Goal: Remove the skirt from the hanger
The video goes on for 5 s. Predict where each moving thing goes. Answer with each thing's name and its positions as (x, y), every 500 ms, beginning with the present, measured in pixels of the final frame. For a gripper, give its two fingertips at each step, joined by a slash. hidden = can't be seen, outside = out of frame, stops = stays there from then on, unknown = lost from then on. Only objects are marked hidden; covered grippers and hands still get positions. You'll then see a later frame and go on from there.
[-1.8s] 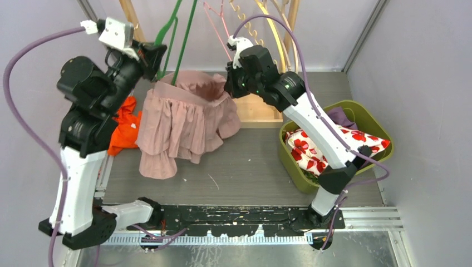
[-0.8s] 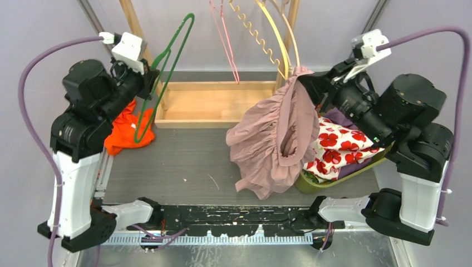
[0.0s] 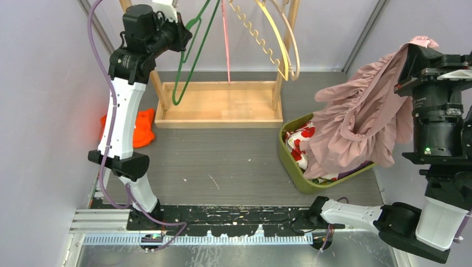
pink ruffled skirt: (364, 114) (337, 128) (331, 137) (333, 147) (356, 156) (342, 125) (356, 130) (338, 133) (327, 136) (327, 139) (339, 143)
green plastic hanger: (194, 46) (193, 46) (194, 47) (194, 48) (193, 50) (193, 50) (194, 51) (197, 54) (199, 56) stops
robot's left gripper: (189, 34)/(190, 34) (189, 30)/(190, 30) (191, 32)/(191, 32) (190, 35)/(191, 35) (189, 38)/(190, 39) (188, 38)/(189, 38) (189, 39)/(190, 39) (192, 42)/(193, 42) (194, 45)/(194, 46) stops
robot's right gripper: (407, 39)/(408, 39) (377, 57)/(377, 57) (375, 112)/(375, 112) (410, 106)/(410, 106) (403, 91)/(405, 91) (410, 56)/(411, 56) (420, 41)/(421, 42) (392, 54)/(393, 54) (387, 89)/(387, 89) (401, 99)/(402, 99) (429, 96)/(430, 97)

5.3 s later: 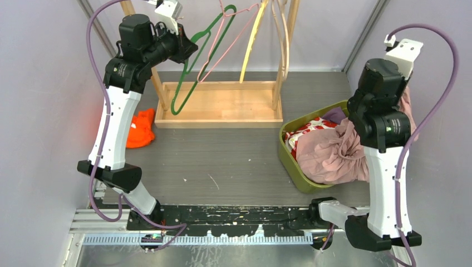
pink ruffled skirt: (347, 146) (341, 145) (336, 142) (336, 139) (334, 125) (327, 128) (324, 138) (325, 143) stops
robot's right gripper: (400, 87)/(400, 88) (360, 84)/(360, 84) (347, 99)/(347, 99) (347, 119)/(347, 119) (377, 50)/(378, 50) (358, 105)/(358, 106) (384, 122)/(384, 122) (361, 138)/(364, 140) (361, 104)/(392, 118) (338, 54)/(371, 56) (307, 38)/(329, 43)

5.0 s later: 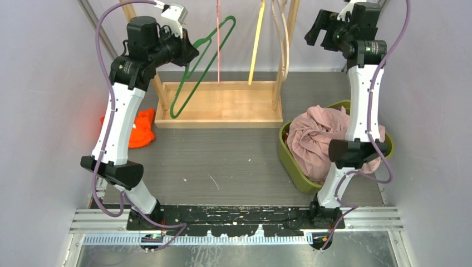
green plastic hanger: (201, 63) (201, 61) (192, 58) (183, 56) (178, 48) (176, 38) (176, 25) (179, 18) (182, 15) (185, 14) (181, 21)
robot's left gripper: (197, 51)/(197, 51) (199, 49)/(200, 50) (188, 36)/(189, 36) (179, 44)/(180, 44) (170, 34)/(171, 34) (179, 28)/(180, 28) (167, 8)/(168, 8) (172, 6)/(173, 6) (173, 5)/(173, 4) outside (170, 4)/(171, 4)
robot's right gripper: (306, 37)/(329, 41) (325, 59)/(348, 64) (325, 53)/(348, 59) (321, 55)/(343, 62) (320, 60)/(341, 67) (321, 57)/(344, 64) stops

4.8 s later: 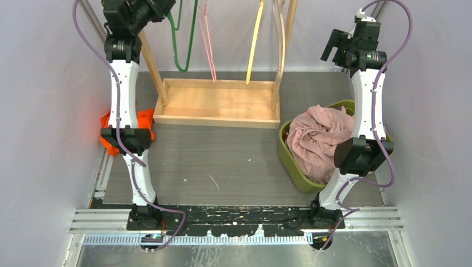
green plastic hanger: (183, 15) (178, 31) (187, 29) (191, 27) (191, 23) (184, 14) (184, 13) (178, 25) (174, 29) stops
robot's left gripper: outside (170, 17)/(171, 17) (180, 19)/(181, 19) (186, 15)/(187, 15) (184, 9)/(185, 10) outside outside outside (166, 8)/(181, 10) (145, 16)/(168, 22) (144, 61)/(168, 70)
robot's right gripper: (325, 56)/(347, 63) (323, 54)/(345, 62) (323, 55)/(345, 62) (323, 57)/(345, 63) (323, 55)/(345, 62) (322, 53)/(344, 60) (322, 53)/(344, 60) (322, 54)/(344, 61) (320, 62)/(342, 69) (322, 67)/(345, 72) (303, 70)/(328, 61)

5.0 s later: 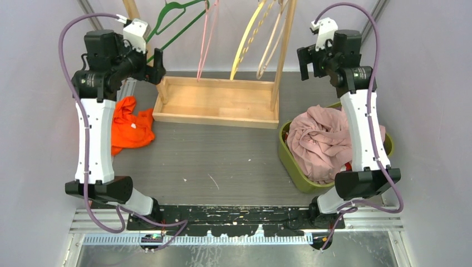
robot's left gripper: (141, 61)/(165, 70) (161, 44)/(180, 59) (133, 31)/(160, 36) (117, 87)/(144, 86) (128, 119)/(152, 117) (144, 118)/(163, 120) (156, 131)/(173, 131) (158, 130)/(175, 130) (161, 129)/(178, 130) (166, 127)/(183, 130) (167, 131)/(185, 134)
robot's right gripper: (303, 68)/(328, 60) (300, 39)/(328, 24) (324, 10)/(359, 3) (341, 66)/(370, 68) (317, 88)/(342, 89) (296, 110)/(319, 101) (322, 85)/(349, 88) (326, 80)/(352, 85) (328, 78)/(353, 84) (324, 79)/(349, 84) (322, 76)/(347, 80)

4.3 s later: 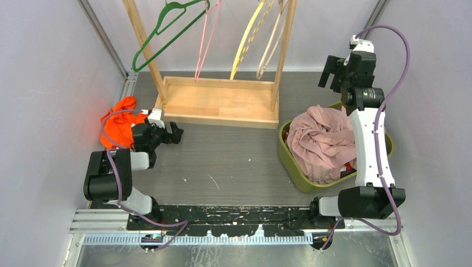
pink ruffled skirt: (327, 143) (327, 143) (327, 143) (327, 143) (327, 143) (329, 143) (330, 142) (329, 142) (329, 140) (328, 139) (281, 136)
olive green laundry basket: (334, 145) (334, 145) (334, 145) (334, 145) (334, 145) (334, 145) (334, 145) (334, 145) (334, 145) (334, 145) (291, 143)
robot's right gripper: (325, 79)/(351, 84) (323, 77)/(347, 81) (320, 80)/(345, 82) (341, 83)/(369, 82) (318, 87)/(336, 88) (323, 106)/(323, 106) (324, 94)/(328, 94) (330, 110)/(331, 110) (324, 140)/(324, 140) (296, 139)/(296, 139) (246, 135)/(246, 135)

